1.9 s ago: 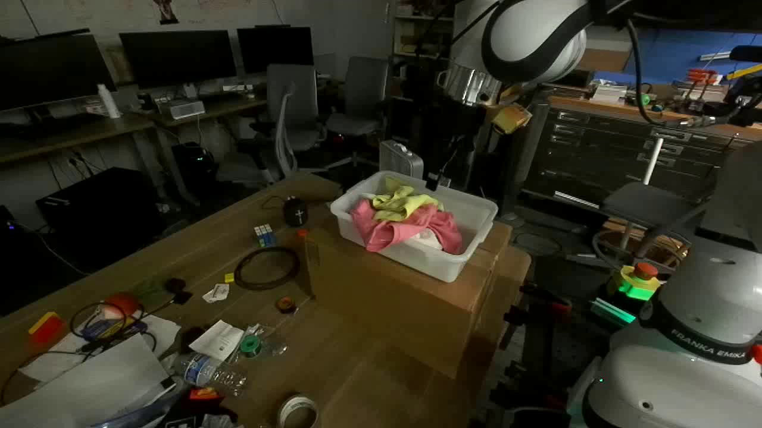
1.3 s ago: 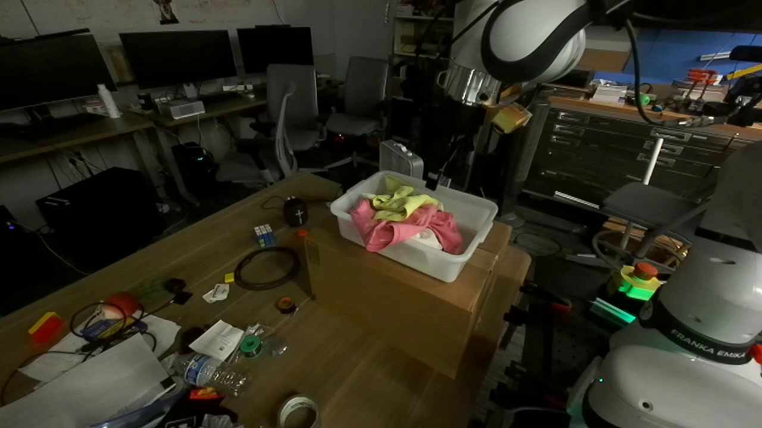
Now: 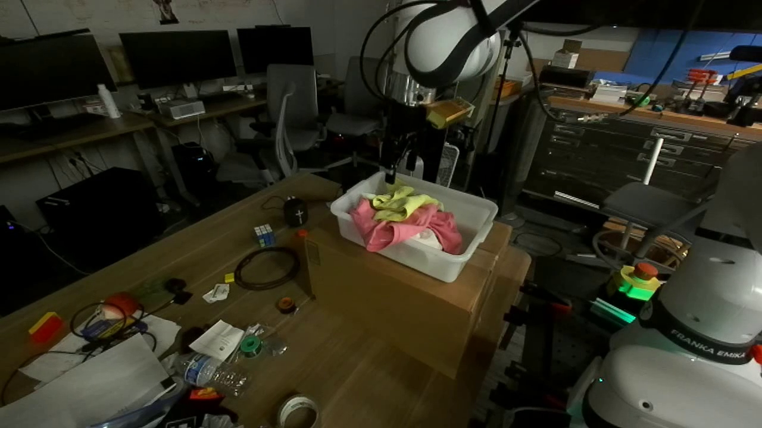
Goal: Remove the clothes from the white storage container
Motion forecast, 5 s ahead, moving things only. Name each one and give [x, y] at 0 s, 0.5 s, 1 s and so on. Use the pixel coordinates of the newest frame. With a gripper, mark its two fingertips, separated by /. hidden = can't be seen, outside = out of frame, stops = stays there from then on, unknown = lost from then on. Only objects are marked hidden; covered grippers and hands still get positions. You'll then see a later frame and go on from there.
yellow cloth: [399, 202] [399, 203] [398, 206] [398, 210] [398, 213] [395, 211] [394, 208] [392, 195] [395, 137] [409, 77] [425, 17]
pink garment: [405, 226] [405, 226] [407, 226] [409, 227] [411, 227] [411, 223] [410, 221] [403, 213] [399, 167] [408, 112] [419, 57]
white towel: [420, 238] [420, 238] [420, 239] [420, 239] [420, 240] [420, 239] [419, 238] [417, 231] [416, 207] [421, 180] [427, 152]
orange cloth: hidden hidden hidden hidden hidden hidden hidden [369, 195] [369, 137] [380, 74] [392, 11]
gripper: [409, 169]/[391, 182] [408, 186]/[389, 199] [406, 196]/[389, 210] [406, 211]/[390, 225] [404, 218]/[389, 233] [398, 224]/[390, 232] [395, 223]/[390, 227] [393, 201]/[389, 204] [394, 144]/[388, 147] [406, 81]/[399, 82] [422, 32]/[415, 31]

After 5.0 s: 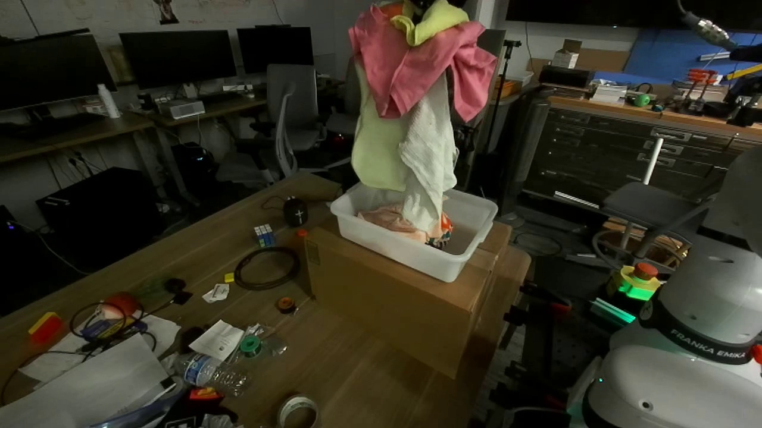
yellow cloth: [425, 17] [428, 10] [379, 65] [316, 108] [268, 128] [235, 134] [263, 297] [280, 378] stops
pink garment: [419, 57] [424, 62] [381, 123] [325, 162] [281, 185] [246, 199] [287, 338] [311, 407] stops
white towel: [427, 152] [434, 168] [402, 223] [360, 255] [329, 270] [301, 298] [333, 384] [351, 423] stops
pale green towel: [383, 125] [383, 136] [339, 172] [291, 205] [257, 223] [217, 274] [223, 355] [230, 390] stops
orange cloth: [392, 11] [387, 5] [330, 69] [266, 118] [215, 141] [175, 145] [223, 326] [251, 416] stops
gripper: [422, 32]/[415, 31] [423, 26]/[416, 25] [369, 82]/[363, 86] [310, 118]/[304, 125] [269, 136]/[263, 144] [233, 137]/[223, 144] [255, 124]/[232, 146] [316, 125]/[291, 147] [385, 151]/[364, 169] [414, 168]/[391, 181] [414, 186]/[389, 198]

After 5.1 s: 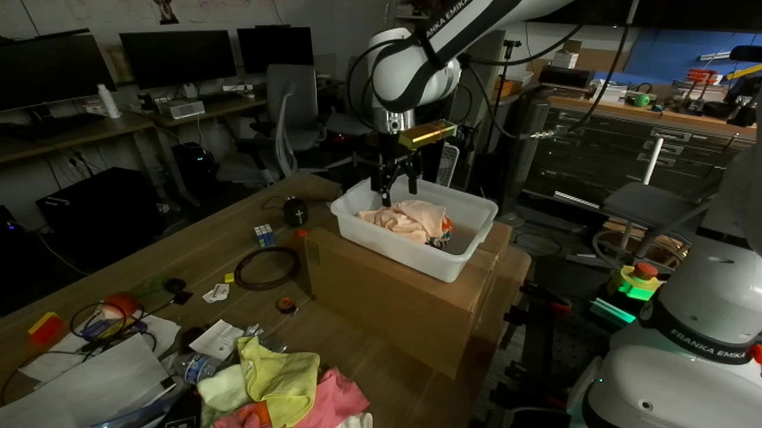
peach garment: [406, 221] [407, 222] [407, 225] [406, 225] [402, 222] [394, 218] [371, 187] [361, 162] [350, 136] [334, 173] [319, 215]
gripper: [412, 192]/[388, 205] [411, 209]/[388, 223] [408, 211]/[386, 224] [405, 218]/[388, 228] [395, 221]/[391, 224] [385, 212]/[383, 214] [378, 160]/[376, 161] [377, 100]/[374, 99] [362, 89]/[359, 89] [339, 129]/[336, 130] [322, 166]/[320, 169]

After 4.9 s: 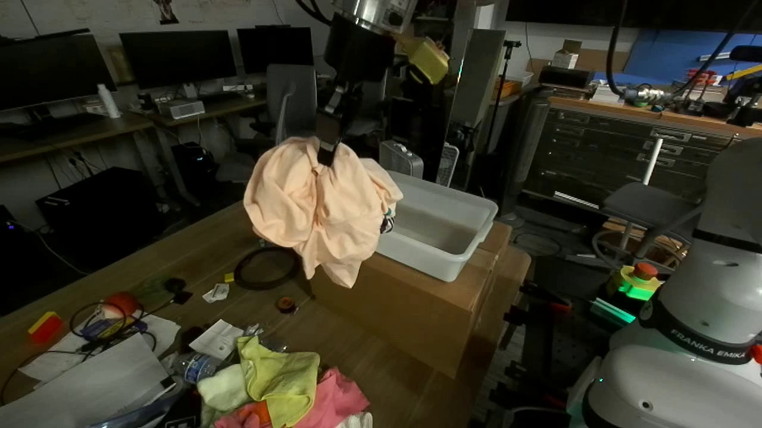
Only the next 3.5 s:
peach garment: [321, 207] [311, 241] [304, 344] [310, 392] stops
gripper: [326, 157]/[324, 160] [311, 186]/[310, 189] [302, 189]/[298, 203] [315, 164]/[302, 194] [352, 145]/[334, 172] [403, 141]/[385, 162] [431, 139]/[411, 151] [438, 137]/[419, 145]

